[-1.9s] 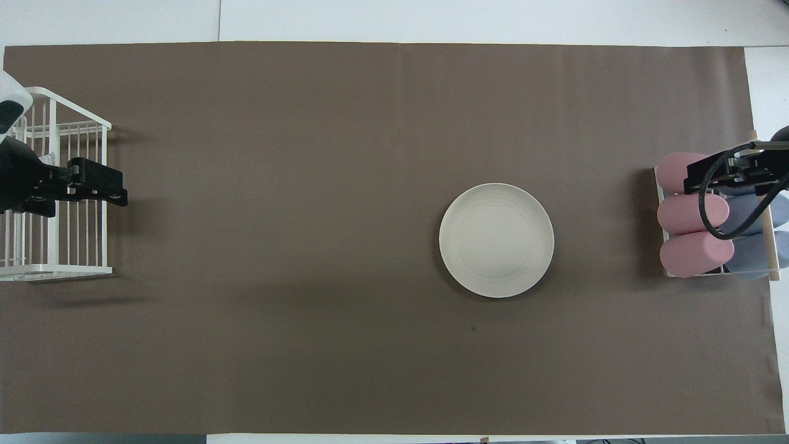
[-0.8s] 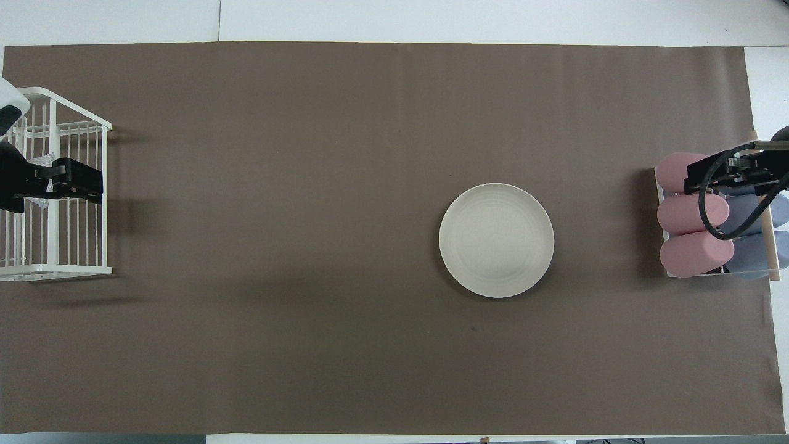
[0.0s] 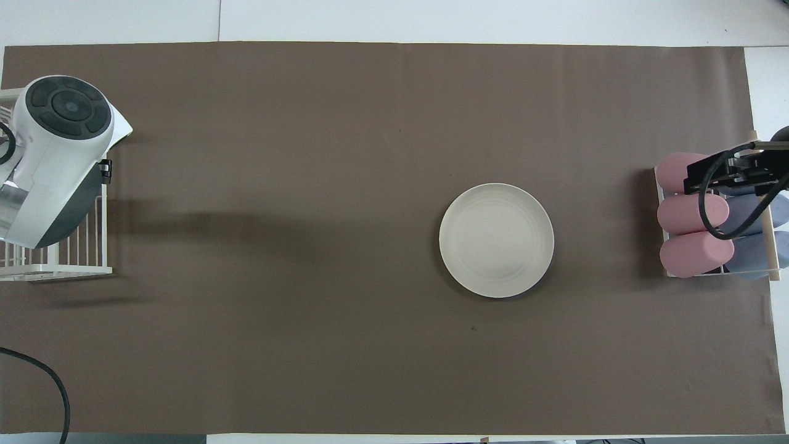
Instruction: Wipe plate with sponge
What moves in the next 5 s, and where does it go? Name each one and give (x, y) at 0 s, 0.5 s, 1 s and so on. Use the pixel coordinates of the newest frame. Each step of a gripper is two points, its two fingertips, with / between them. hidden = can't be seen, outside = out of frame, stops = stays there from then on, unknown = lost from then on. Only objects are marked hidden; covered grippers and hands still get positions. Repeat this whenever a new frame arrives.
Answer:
silver mesh sponge: hidden hidden hidden hidden hidden (149, 180) (187, 185) (253, 212) (295, 239) (327, 256) (338, 257)
robot's left gripper: (78, 179)/(8, 172) (71, 176)/(5, 167) (47, 176)/(21, 172) (34, 174)/(32, 173) (27, 160)/(24, 160) (113, 164)/(111, 165) (170, 162)/(169, 164) (235, 198)/(235, 200) (271, 227)/(271, 228) (303, 247)/(303, 248) (319, 246)/(319, 247)
robot's right gripper: (757, 187)/(690, 186) (750, 188)/(682, 185) (736, 193)/(668, 181) (705, 204)/(642, 174) (658, 216)/(607, 171) (607, 233)/(570, 177) (541, 242)/(517, 179) (480, 260)/(459, 197) (419, 261)/(403, 199) (400, 276)/(391, 214) (369, 314)/(359, 253)

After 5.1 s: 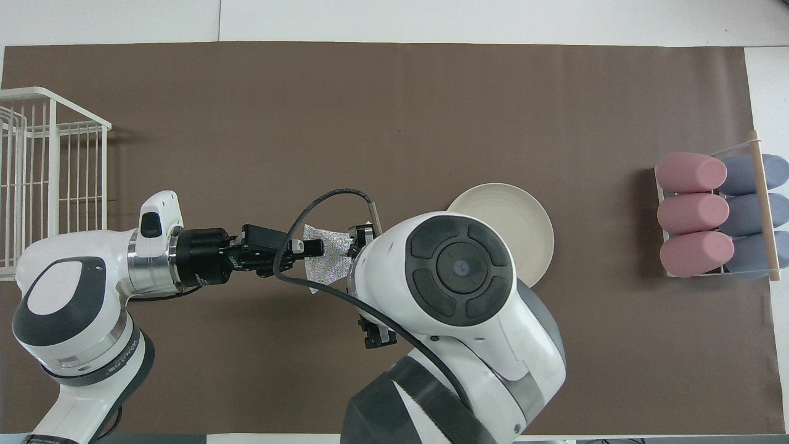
silver mesh sponge: (339, 257) (339, 258) (340, 258) (340, 258) (340, 259) (337, 260) (336, 261) (351, 258) (443, 234) (478, 245) (480, 246)
robot's left gripper: (320, 246)/(320, 247) (320, 246)/(320, 247) (320, 246)/(321, 247) (320, 248)/(321, 249) (320, 248)/(321, 249) (321, 250)/(321, 251) (323, 251)/(323, 253) (314, 242)/(318, 262) (303, 236)/(309, 260) (263, 232)/(268, 254) (233, 241)/(218, 254)
robot's right gripper: (365, 317)/(355, 256) (365, 313)/(355, 252) (367, 282)/(359, 221) (362, 283)/(354, 223) (360, 282)/(353, 230) (350, 271)/(347, 248) (350, 259)/(349, 253) (367, 256)/(365, 250) (460, 227)/(458, 221) (489, 239)/(487, 234) (486, 242)/(484, 238)

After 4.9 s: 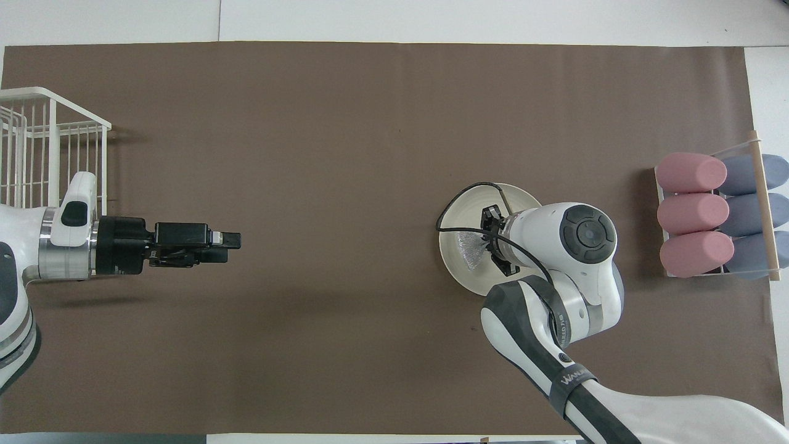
silver mesh sponge: (475, 248) (500, 240) (498, 241) (470, 248) (471, 247) (501, 239) (484, 244) (446, 251) (425, 244) (403, 250) (400, 261)
robot's left gripper: (238, 240)/(226, 254) (207, 239)/(179, 249) (191, 240)/(153, 244) (184, 237)/(146, 241) (184, 237)/(145, 241) (184, 237)/(145, 241) (184, 237)/(145, 241) (184, 237)/(145, 241) (184, 237)/(145, 241) (187, 233)/(148, 239) (240, 232)/(218, 248)
robot's right gripper: (484, 243)/(483, 238) (520, 230)/(518, 226) (504, 235)/(502, 231) (473, 246)/(472, 241) (470, 247)/(468, 242) (517, 230)/(514, 226) (498, 236)/(496, 232) (465, 249)/(464, 244) (444, 239)/(443, 234) (406, 252)/(405, 246) (420, 262)/(418, 256)

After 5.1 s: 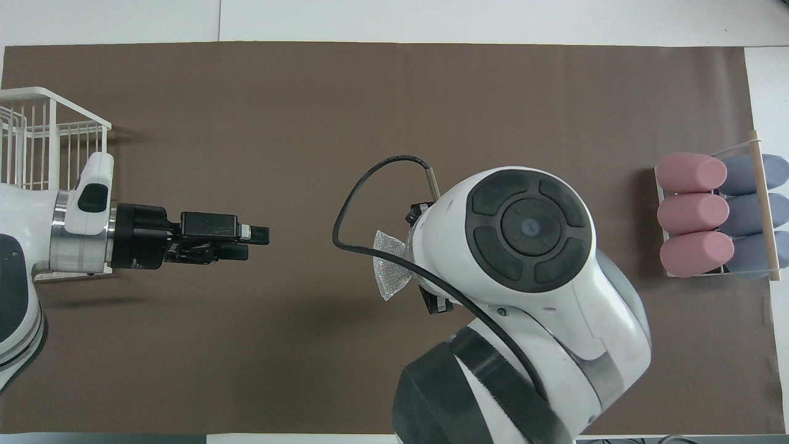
silver mesh sponge: (399, 264) (399, 264) (399, 264) (400, 265) (402, 268) (403, 267) (372, 248) (297, 240) (220, 235) (147, 243) hidden
robot's left gripper: (262, 235)/(242, 251) (331, 241)/(319, 259) (385, 252)/(369, 270) (395, 263)/(387, 270) (395, 269)/(394, 269) (393, 268)/(392, 269) (352, 249)/(352, 250) (286, 241)/(285, 242) (213, 237)/(211, 238) (140, 239)/(137, 239) (81, 221)/(78, 221)
robot's right gripper: (420, 263)/(418, 256) (420, 263)/(418, 256) (420, 263)/(418, 256) (420, 263)/(419, 256) (421, 264)/(419, 257) (436, 271)/(426, 233) (543, 257)/(491, 214) (655, 216)/(592, 205) (666, 216)/(604, 208) (690, 214)/(629, 211) (698, 212)/(636, 213)

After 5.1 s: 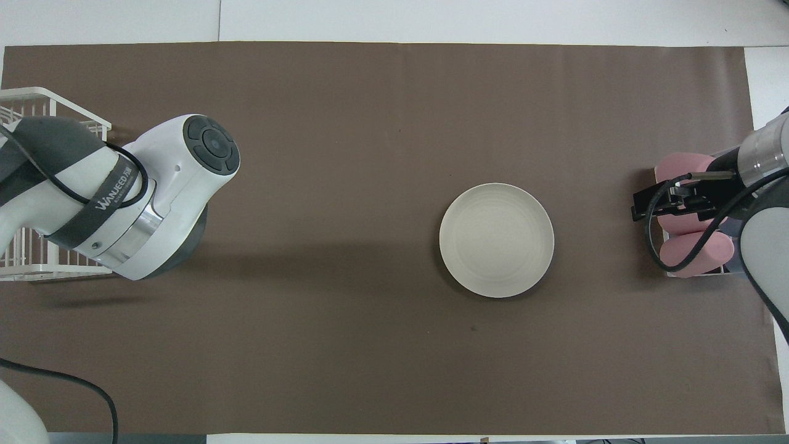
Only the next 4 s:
robot's left gripper: (71, 219)/(68, 218) (46, 187)/(43, 187) (30, 182)/(27, 181) (40, 185)/(37, 184) (65, 187)/(22, 180) (97, 180)/(35, 178) (104, 168)/(35, 180) (90, 175)/(23, 198) (106, 204)/(37, 218)
robot's right gripper: (698, 213)/(637, 213) (739, 219)/(675, 215) (755, 212)/(690, 209) (755, 203)/(690, 200) (754, 202)/(689, 200) stops

